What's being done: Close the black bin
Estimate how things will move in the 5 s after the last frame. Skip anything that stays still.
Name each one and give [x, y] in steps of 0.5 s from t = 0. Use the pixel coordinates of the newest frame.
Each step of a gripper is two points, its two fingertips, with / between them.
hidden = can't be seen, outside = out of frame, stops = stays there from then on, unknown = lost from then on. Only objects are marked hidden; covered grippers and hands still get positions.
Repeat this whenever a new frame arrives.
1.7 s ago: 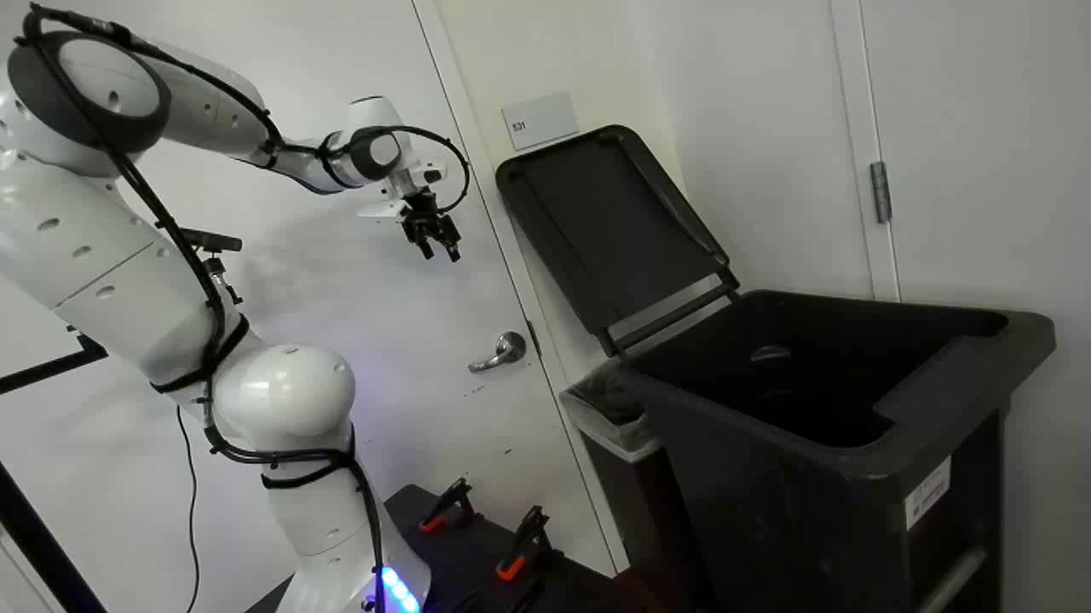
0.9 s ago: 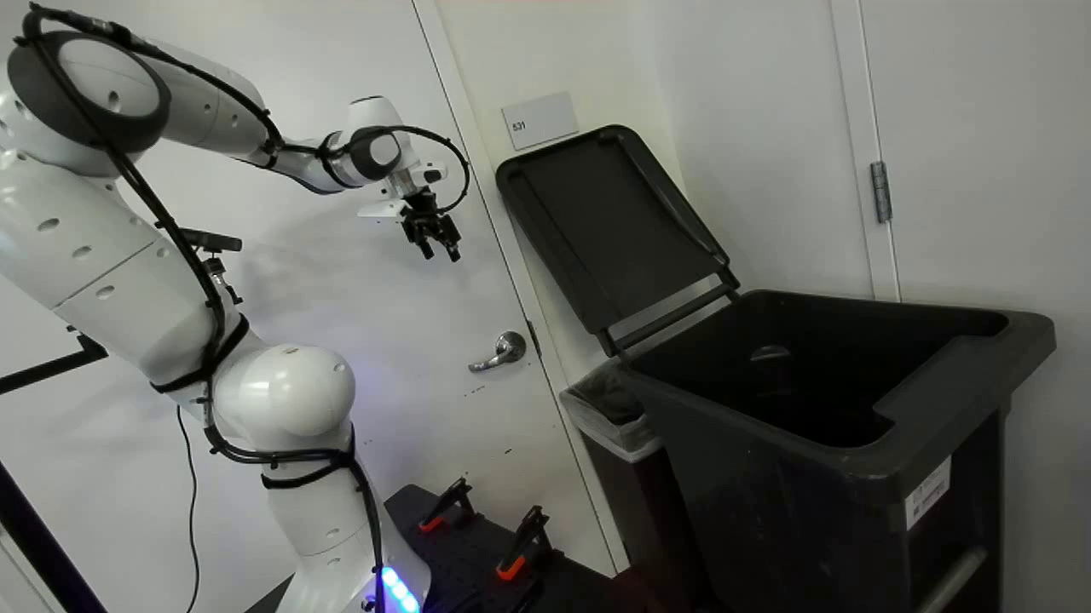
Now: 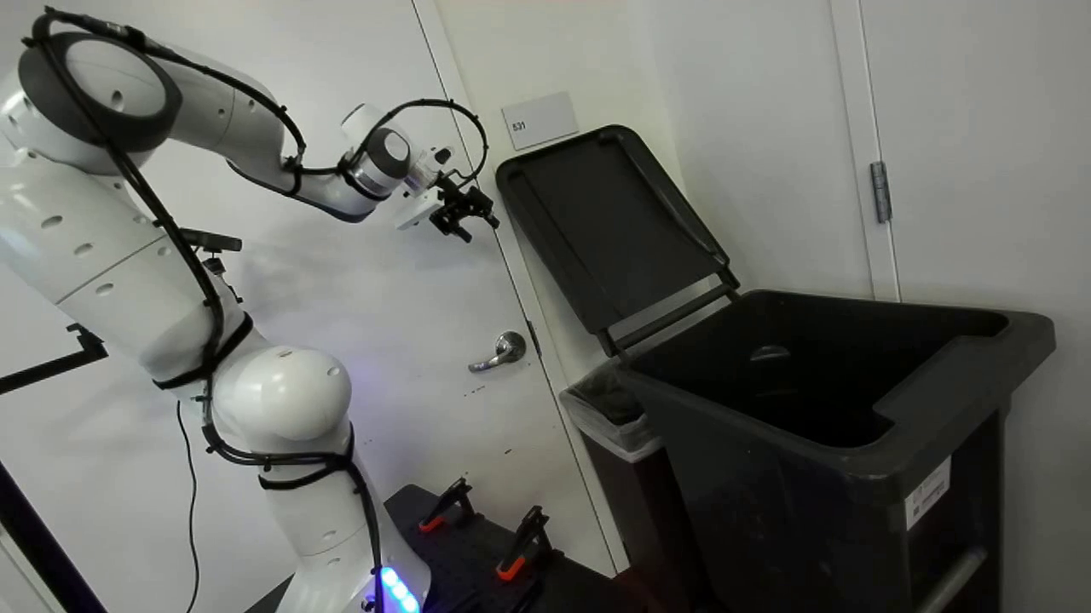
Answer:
black bin lid: [615, 230] [615, 230] [615, 230] [615, 230] [615, 230] [615, 230] [615, 230] [615, 229] [616, 226] [623, 209] [632, 200]
gripper: [496, 225]/[470, 239] [512, 213]/[487, 229] [511, 210]/[486, 227] [516, 202]/[491, 221] [529, 204]/[506, 227] [533, 201]/[513, 225] [536, 206]/[518, 228] [531, 214]/[521, 225] [532, 208]/[523, 219] [541, 190]/[530, 198] [552, 180]/[540, 185]

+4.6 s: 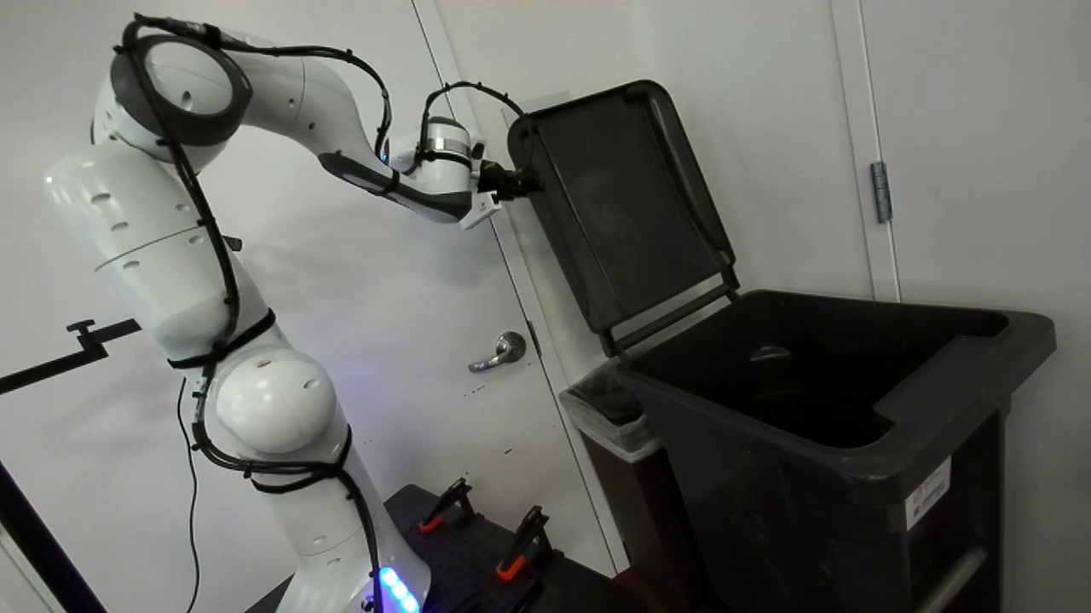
black bin lid: [624, 206] [634, 198] [644, 191] [655, 185] [666, 185] [677, 184] [691, 187] [710, 193] [723, 199] [729, 202] [736, 207]
gripper: [543, 188]/[532, 195] [554, 179]/[542, 183] [567, 174]/[554, 175] [575, 174]/[562, 173] [576, 174]/[563, 173] [587, 175]/[573, 171] [616, 185]/[602, 175] [634, 196]/[621, 183] [643, 206]/[632, 191] stops

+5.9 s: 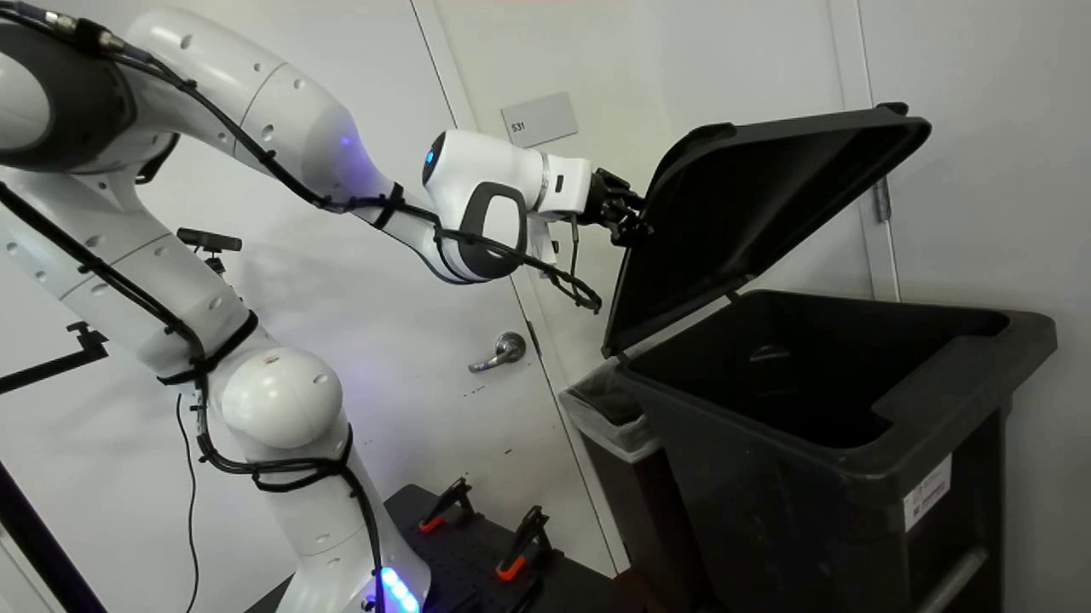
black bin lid: [747, 216] [749, 219] [751, 221] [751, 220] [750, 219] [755, 224] [762, 231] [775, 246] [795, 274] [813, 307] [821, 326]
gripper: [661, 226]/[651, 207] [667, 235]/[658, 215] [665, 238]/[656, 217] [664, 238]/[655, 218] [664, 231]/[655, 211] [668, 240]/[659, 219] [670, 249]/[662, 227] [678, 268]/[671, 244] [694, 296]/[688, 269] [726, 344]/[722, 315] [738, 366]/[734, 336]

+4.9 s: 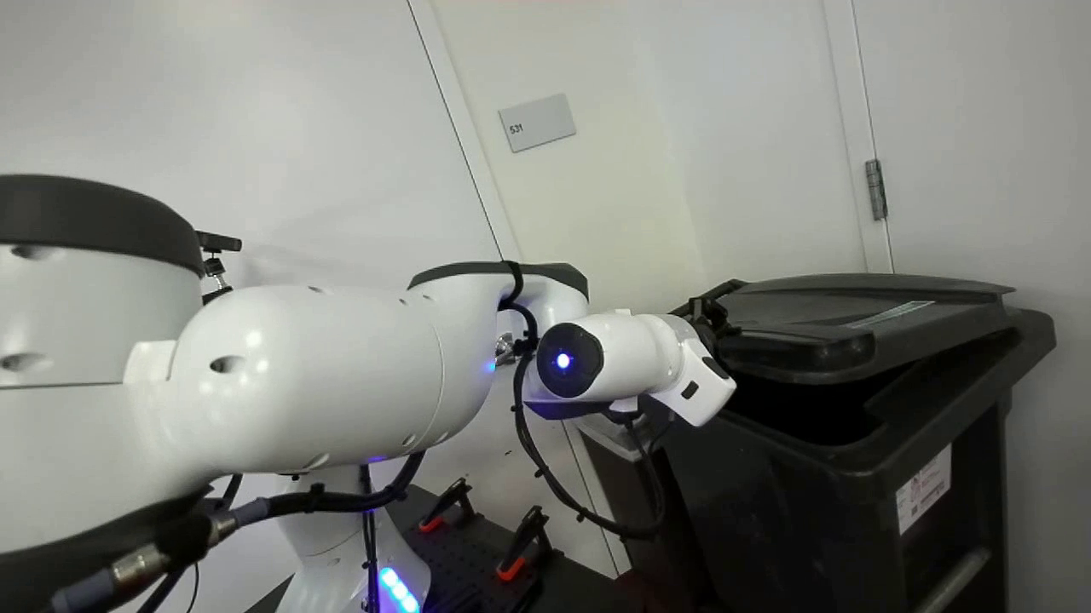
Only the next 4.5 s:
black bin lid: [820, 325] [823, 328] [823, 330] [825, 332] [827, 336] [829, 349] stops
gripper: [737, 364]/[734, 335] [739, 368]/[735, 339] [741, 375]/[737, 346] [745, 370]/[741, 341] [747, 380]/[743, 345] [774, 462]/[780, 396] [737, 424]/[740, 360] [693, 408]/[694, 349] [680, 390]/[677, 337] [671, 370]/[661, 328]

